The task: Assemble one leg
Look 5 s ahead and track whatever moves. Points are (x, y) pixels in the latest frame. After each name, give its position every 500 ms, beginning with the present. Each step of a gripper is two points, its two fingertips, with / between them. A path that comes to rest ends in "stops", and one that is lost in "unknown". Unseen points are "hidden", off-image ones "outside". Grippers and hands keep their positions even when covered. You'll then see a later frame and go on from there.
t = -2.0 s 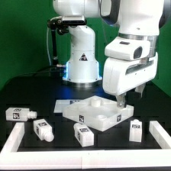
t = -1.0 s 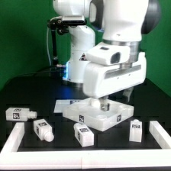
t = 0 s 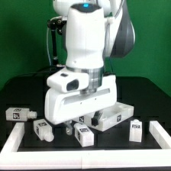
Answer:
white table leg with tags: (84, 134) (83, 134) (81, 132) (75, 117) (70, 93) (67, 93) (50, 95) (49, 101) (47, 106) stops
gripper: (74, 130)/(94, 123) (69, 141)/(89, 133) (75, 139)/(84, 135) (64, 114)/(73, 111) (63, 96)/(72, 94) (61, 95)/(70, 93) (45, 97)/(54, 96) (43, 102)/(52, 102) (41, 106)/(49, 105) (43, 100)/(62, 98) (71, 88)/(93, 89)

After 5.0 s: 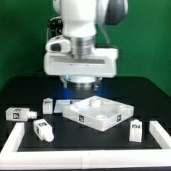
white table leg with tags: (136, 131) (136, 131) (136, 131) (136, 131) (136, 131) (136, 131) (136, 131) (139, 118) (145, 100) (148, 98) (145, 94)
gripper: (71, 88)/(93, 89) (88, 93)/(111, 95) (96, 98)/(119, 100) (123, 112)/(148, 115) (122, 115)/(147, 117) (122, 127)/(147, 130) (128, 131)/(144, 133) (129, 126)/(139, 127) (143, 99)/(153, 100) (146, 97)/(156, 98) (143, 93)/(152, 93)

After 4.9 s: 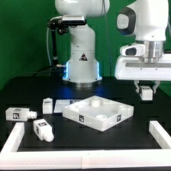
white table leg with tags: (146, 93) (142, 100) (143, 102) (144, 105) (144, 107) stops
gripper: (142, 93)/(151, 93) (138, 100)/(147, 100) (137, 108)/(146, 108) (141, 108)/(150, 108) (138, 108)/(153, 108) (126, 88)/(145, 87) (117, 81)/(137, 80) (97, 82)/(115, 78) (90, 90)/(106, 86) (81, 100)/(96, 95) (70, 110)/(85, 104)

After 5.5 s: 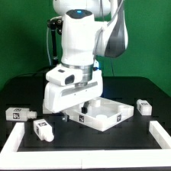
white square tabletop: (98, 113) (98, 113) (98, 113) (102, 115) (106, 120) (108, 123) (122, 132) (130, 137) stops
gripper: (67, 119)/(82, 113) (72, 122)/(88, 115) (77, 120)/(83, 117) (79, 119)/(80, 118) (76, 120)/(78, 120) (76, 121)/(78, 121) (87, 134)/(89, 134) (94, 137)/(96, 137) (88, 136)/(102, 137) (92, 121)/(117, 121) (114, 111)/(138, 112)

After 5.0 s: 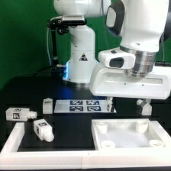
white table leg with tags: (144, 107) (144, 107) (144, 107) (144, 107) (144, 107) (144, 107) (144, 107) (144, 107) (144, 107) (143, 107) (139, 101)
gripper: (114, 111)/(138, 112) (129, 103)/(152, 105) (131, 100)/(153, 103) (137, 100)/(159, 104) (138, 101)/(160, 104) (139, 101)/(161, 103) (137, 106)/(158, 108) (138, 106)/(159, 108) (135, 107)/(155, 110) (138, 108)/(150, 110) (139, 108)/(148, 109)

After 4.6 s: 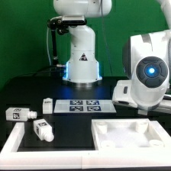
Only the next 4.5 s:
white table leg with tags: (142, 107) (138, 99) (133, 92) (136, 87) (140, 81) (145, 86) (155, 89) (149, 106) (153, 109) (158, 118)
gripper: (139, 109)/(148, 110) (138, 104)/(147, 105) (128, 92)/(138, 93) (132, 85)/(143, 84) (134, 78)/(145, 77) (140, 80)/(153, 78) (148, 80)/(161, 78) (146, 97)/(159, 96) (149, 101)/(162, 100) (153, 111)/(165, 110)

